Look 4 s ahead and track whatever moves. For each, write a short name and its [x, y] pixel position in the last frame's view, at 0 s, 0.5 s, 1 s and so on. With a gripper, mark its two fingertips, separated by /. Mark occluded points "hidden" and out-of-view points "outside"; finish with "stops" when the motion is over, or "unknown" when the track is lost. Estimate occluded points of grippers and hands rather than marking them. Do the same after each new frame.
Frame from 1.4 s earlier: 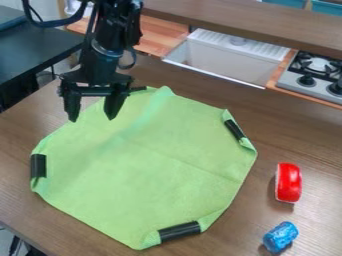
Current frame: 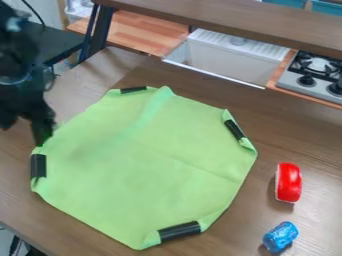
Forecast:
black robot gripper: [2, 134]/[40, 145] outside outside outside outside outside outside outside [103, 106]/[122, 108]

